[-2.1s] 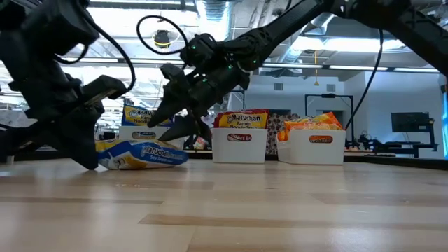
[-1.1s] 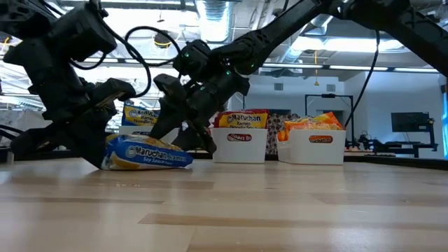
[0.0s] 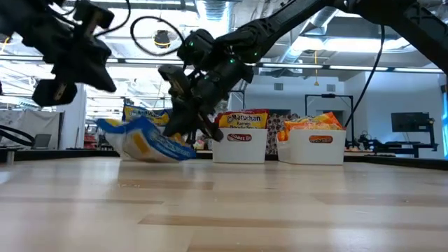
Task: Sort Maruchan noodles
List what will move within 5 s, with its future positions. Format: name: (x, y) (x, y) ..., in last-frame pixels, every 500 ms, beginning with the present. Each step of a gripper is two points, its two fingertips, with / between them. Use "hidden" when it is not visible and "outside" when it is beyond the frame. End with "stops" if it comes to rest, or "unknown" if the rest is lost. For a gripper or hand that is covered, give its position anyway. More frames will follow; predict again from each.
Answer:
blue soy sauce ramen packet: (146, 140) (129, 87) (150, 71) (162, 82) (160, 98) (155, 112) (157, 116) (158, 121) (160, 125) stops
robot's left gripper: (115, 91)/(115, 91) (108, 59)/(108, 59) (113, 46)/(113, 46) (116, 50)/(116, 50) (116, 51)/(116, 51) (116, 50)/(116, 50) (116, 49)/(116, 49) (116, 48)/(116, 48) (116, 48)/(116, 48) (116, 52)/(116, 52) (116, 25)/(116, 25)
robot's right gripper: (160, 139)/(160, 139) (146, 88)/(146, 88) (162, 71)/(162, 71) (178, 68)/(178, 69) (172, 96)/(172, 96) (166, 107)/(166, 107) (164, 109)/(166, 110) (162, 116)/(169, 121) (162, 111)/(173, 119) (164, 76)/(170, 87) (191, 53)/(196, 60)

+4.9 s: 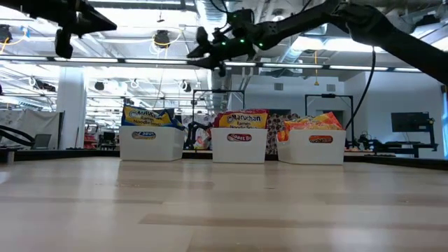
blue and yellow ramen packet: (148, 127) (148, 127) (148, 127) (148, 127) (148, 127) (145, 126) (141, 124) (138, 124) (136, 123) (135, 122) (132, 122)
robot's left gripper: (118, 27)/(118, 27) (122, 3)/(122, 3) (148, 20)/(148, 19) (159, 78)/(159, 78) (160, 108)/(160, 108) (160, 122)/(160, 122) (165, 120)/(165, 119) (154, 108)/(154, 108) (157, 92)/(157, 91) (167, 113)/(167, 113) (162, 114)/(162, 114)
robot's right gripper: (185, 54)/(190, 61) (202, 48)/(206, 56) (220, 23)/(223, 31) (225, 15)/(229, 24) (221, 15)/(224, 24) (221, 15)/(224, 24) (221, 15)/(224, 24) (222, 17)/(225, 26) (222, 20)/(225, 28) (218, 18)/(221, 27) (218, 19)/(222, 27)

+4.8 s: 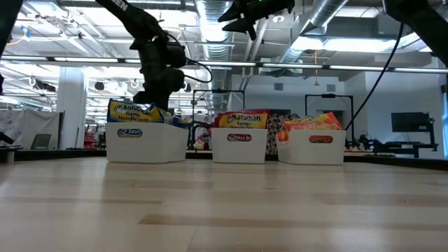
blue and yellow ramen packet: (135, 122) (127, 121) (124, 121) (121, 120) (120, 120) (120, 120) (120, 120) (120, 120) (120, 120) (120, 121) (122, 124)
robot's left gripper: (165, 117)/(165, 117) (160, 110)/(160, 110) (154, 103)/(154, 103) (149, 93)/(149, 93) (133, 88)/(133, 88) (138, 44)/(138, 44) (142, 26)/(142, 25) (115, 53)/(115, 53) (90, 92)/(90, 91) (103, 120)/(103, 120) (111, 130)/(111, 130)
robot's right gripper: (218, 19)/(221, 27) (219, 21)/(223, 29) (221, 28)/(225, 36) (220, 23)/(223, 36) (189, 32)/(195, 48) (174, 59)/(181, 72) (169, 65)/(176, 75) (161, 95)/(169, 104) (162, 102)/(170, 110) (165, 114)/(174, 121) (157, 112)/(166, 120)

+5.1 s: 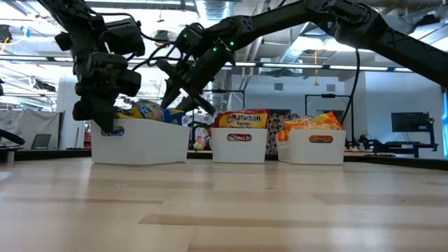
blue soy sauce ramen packet: (158, 119) (155, 109) (156, 113) (158, 125) (159, 125) (160, 125) (160, 125) (155, 125) (156, 125) (155, 125) (152, 126)
white plastic bin: (140, 142) (160, 143) (165, 143) (165, 143) (165, 143) (165, 143) (165, 143) (156, 143) (155, 143) (153, 143) (147, 142)
blue and yellow ramen packet: (122, 125) (137, 127) (141, 128) (141, 129) (141, 129) (141, 129) (141, 129) (136, 129) stops
robot's left gripper: (112, 130)/(112, 130) (122, 130)/(122, 130) (124, 131)/(124, 131) (128, 117)/(128, 117) (132, 103)/(133, 103) (129, 109)/(129, 109) (122, 127)/(122, 127) (122, 135)/(122, 135) (129, 131)/(129, 131) (122, 133)/(122, 133) (123, 132)/(123, 132)
robot's right gripper: (155, 109)/(164, 117) (148, 96)/(158, 107) (155, 106)/(165, 115) (157, 124)/(166, 130) (159, 99)/(167, 107) (182, 74)/(190, 82) (201, 114)/(210, 119) (188, 121)/(197, 126) (183, 114)/(191, 120) (182, 122)/(190, 129) (177, 130)/(185, 136)

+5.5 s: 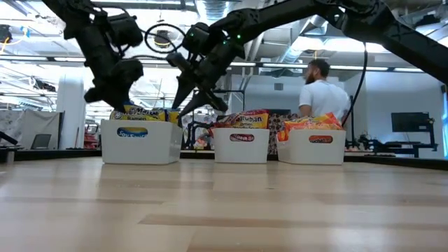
blue soy sauce ramen packet: (150, 126) (150, 126) (150, 126) (150, 126) (154, 127) (160, 128) (167, 130) stops
white plastic bin: (141, 142) (141, 142) (141, 142) (141, 142) (146, 142) (153, 143) (161, 143) stops
blue and yellow ramen packet: (137, 129) (137, 129) (137, 129) (137, 129) (141, 129) (148, 130) (155, 131) stops
robot's left gripper: (129, 118)/(129, 118) (130, 79)/(130, 79) (126, 90)/(126, 90) (118, 116)/(118, 116) (130, 125)/(130, 125) (139, 146)/(139, 145) (155, 135)/(155, 135) (161, 125)/(161, 125) (150, 43)/(150, 43) (118, 18)/(118, 18) (113, 7)/(113, 7)
robot's right gripper: (173, 110)/(181, 117) (182, 83)/(188, 90) (197, 52)/(202, 59) (193, 42)/(198, 50) (191, 40)/(196, 48) (191, 40)/(196, 48) (191, 41)/(196, 49) (189, 37)/(193, 45) outside outside outside

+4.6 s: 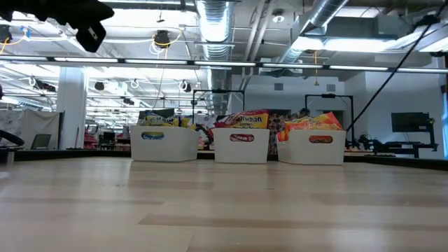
robot's left gripper: (115, 14)/(115, 14) (108, 11)/(108, 11) (105, 41)/(105, 41) (109, 42)/(109, 42) (111, 51)/(111, 51) (111, 57)/(111, 57) (116, 63)/(116, 63) (116, 74)/(116, 74) stops
robot's right gripper: outside outside outside/(332, 6) (353, 42)/(350, 51) (352, 79)/(350, 85) (351, 82)/(349, 88) stops

